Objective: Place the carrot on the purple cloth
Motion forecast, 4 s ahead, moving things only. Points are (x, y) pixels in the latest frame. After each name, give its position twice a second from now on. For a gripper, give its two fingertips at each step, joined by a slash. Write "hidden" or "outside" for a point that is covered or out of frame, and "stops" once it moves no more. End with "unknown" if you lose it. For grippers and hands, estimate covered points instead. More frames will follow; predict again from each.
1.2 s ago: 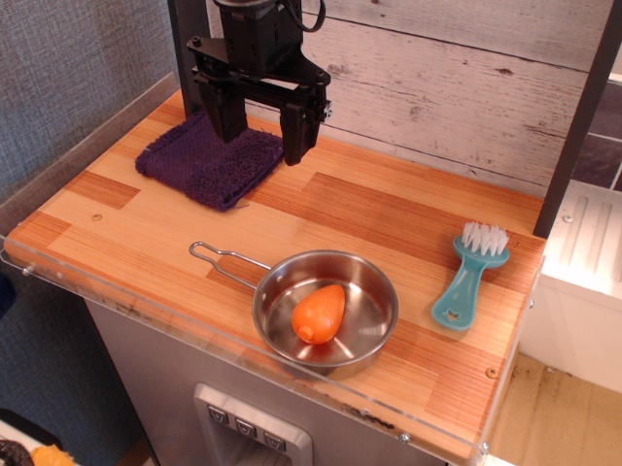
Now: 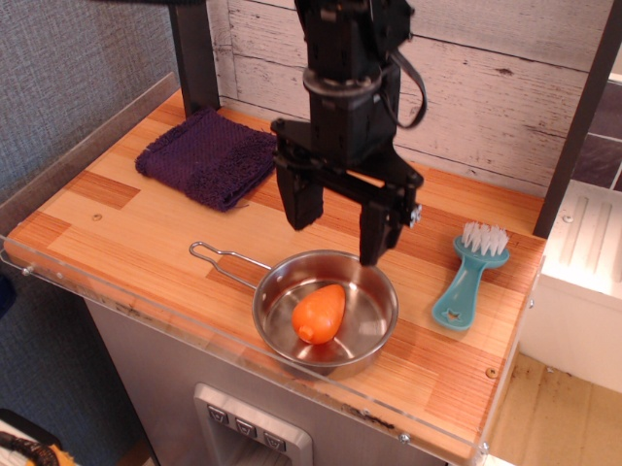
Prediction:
orange toy carrot: (319, 314) (319, 314) (319, 314) (322, 308) (292, 250) (222, 145) (198, 129) (206, 132) (211, 134)
black robot gripper: (303, 227)/(370, 262) (293, 269)/(359, 308) (284, 311)/(348, 354) (289, 310)/(343, 347) (263, 255)/(307, 283) (196, 153)/(234, 170) (172, 138)/(211, 153) (178, 142)/(222, 159) (182, 145)/(229, 163)

